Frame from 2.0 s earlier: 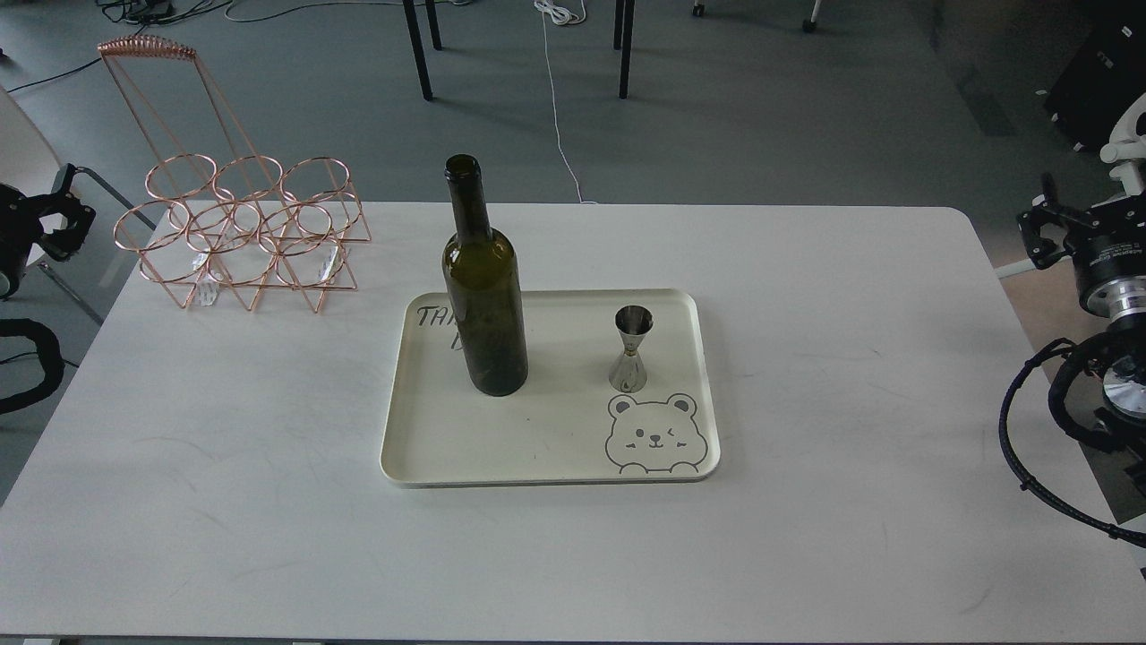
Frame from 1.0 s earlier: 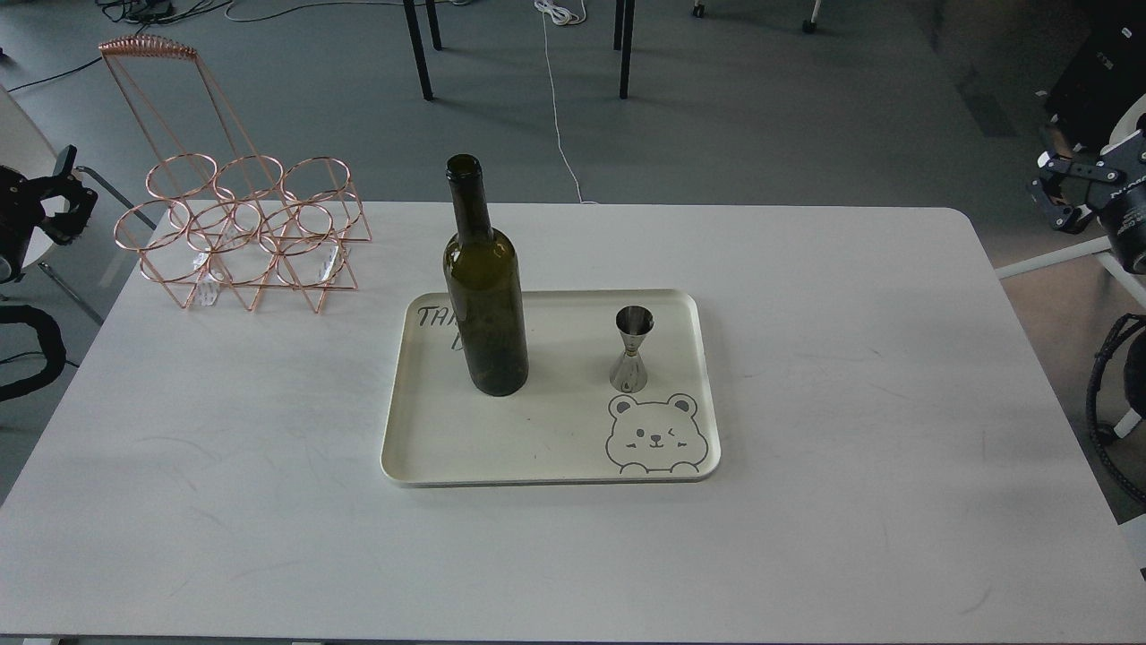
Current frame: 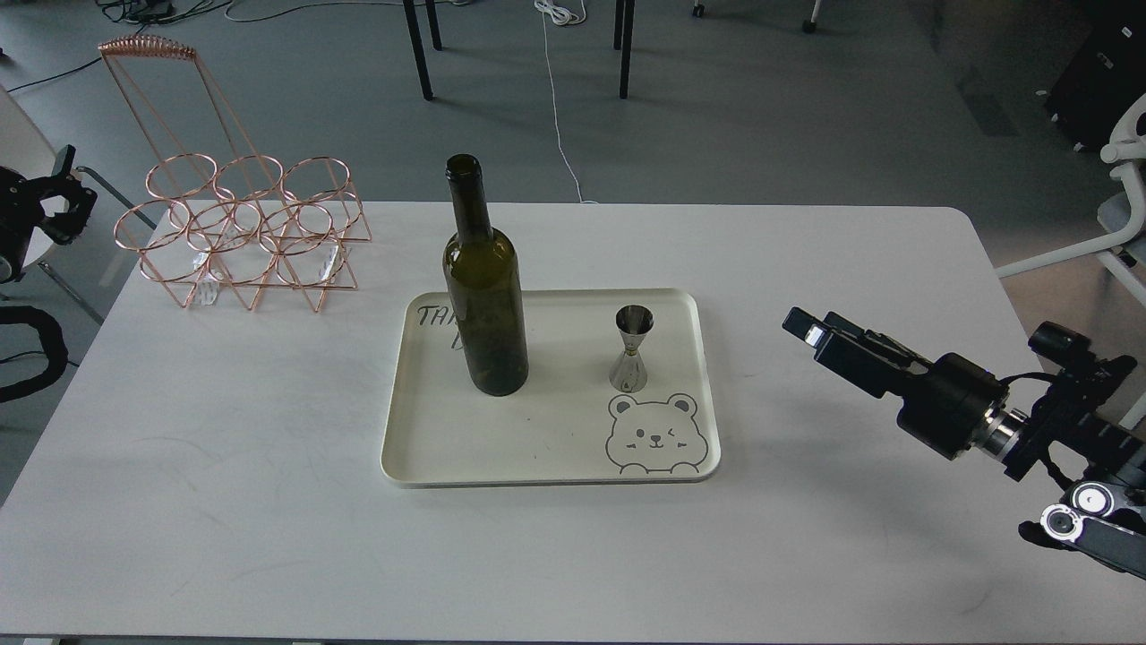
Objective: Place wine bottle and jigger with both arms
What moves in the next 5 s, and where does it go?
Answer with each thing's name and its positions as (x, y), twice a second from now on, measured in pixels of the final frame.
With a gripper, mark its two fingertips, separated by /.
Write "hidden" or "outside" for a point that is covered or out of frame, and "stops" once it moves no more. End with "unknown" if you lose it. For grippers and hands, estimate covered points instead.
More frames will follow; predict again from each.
steel jigger: (630, 348) (630, 348) (630, 348) (631, 348) (644, 346) (695, 300) (799, 313) (844, 329) (842, 339) (835, 344) (833, 346)
robot's left gripper: outside/(59, 146) outside/(56, 147) outside/(45, 146) outside/(38, 145) outside/(35, 145) outside/(20, 141) outside/(24, 138) outside/(23, 134) outside/(23, 134) outside/(21, 132) outside/(9, 129)
robot's right gripper: (797, 316)/(828, 323) (682, 359)/(723, 330) (612, 367)/(645, 335) (604, 355)/(618, 342) (616, 338)/(617, 336) (665, 266)/(667, 265) (807, 266)/(809, 265) (821, 298)/(830, 294) (815, 313)/(837, 305) (806, 323)/(837, 310) (832, 332)/(875, 315)

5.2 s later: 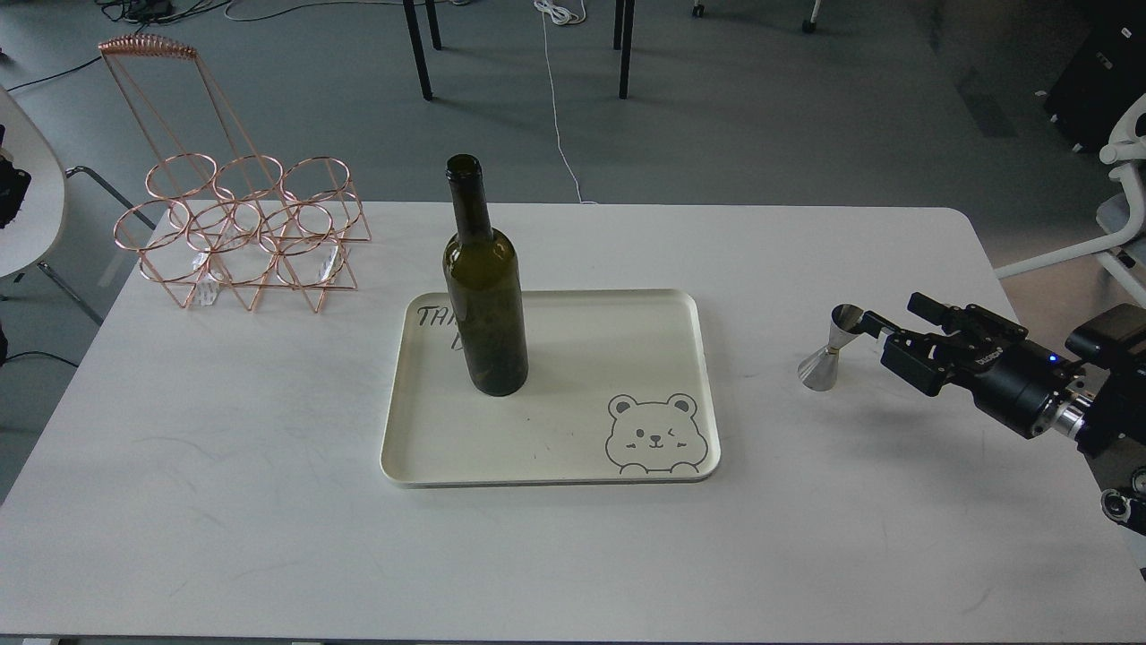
dark green wine bottle: (483, 294) (483, 294) (483, 294) (483, 294) (483, 294) (483, 294) (483, 294) (484, 294) (453, 250) (361, 147) (251, 108)
robot's left gripper: outside outside/(37, 70) outside/(159, 69) (304, 116)/(277, 153) (422, 242)/(371, 204) (489, 240)/(441, 192) (507, 216)/(465, 177) (502, 201)/(478, 180) (488, 190)/(479, 182) (360, 29)/(352, 23) outside
robot's right gripper: (866, 320)/(911, 304) (969, 40)/(1011, 55) outside/(1069, 41) outside outside/(1126, 156) outside/(1130, 157) outside/(1127, 157) outside/(1136, 158) outside/(1134, 157) outside outside

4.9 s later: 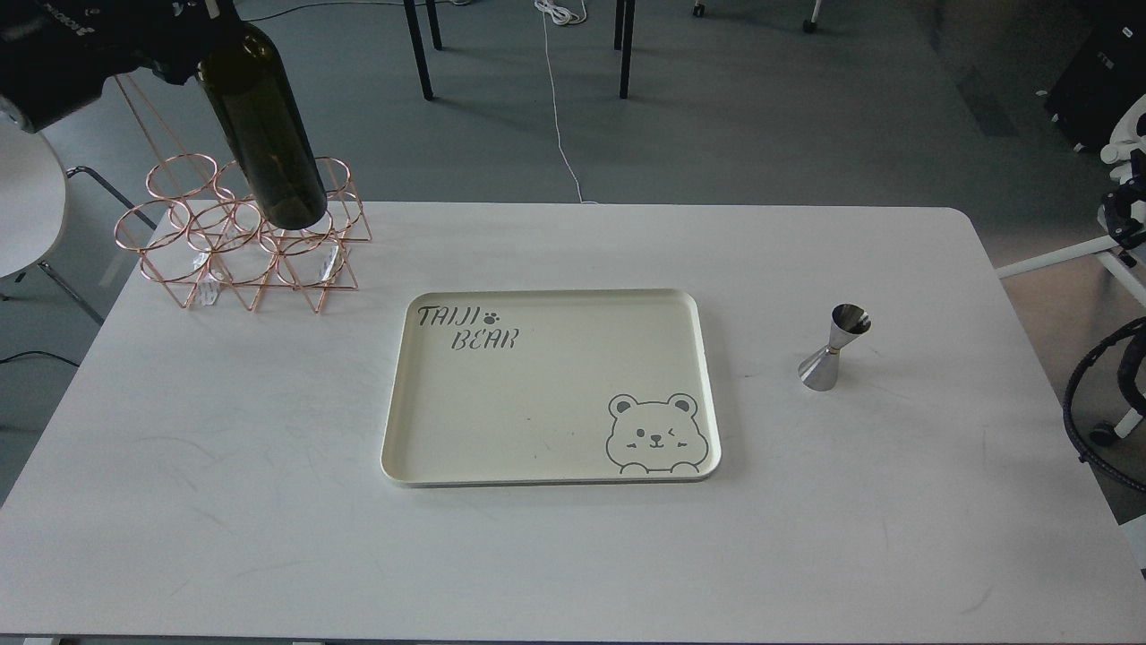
dark green wine bottle: (256, 106) (227, 120) (256, 125) (265, 129) (261, 127) (270, 152) (279, 172) (278, 179) (274, 202) stops
robot's left gripper: outside outside outside outside outside (254, 30)/(244, 26) (268, 55)/(252, 49) (278, 64)/(231, 46) (253, 18)/(185, 9) outside outside/(50, 77)

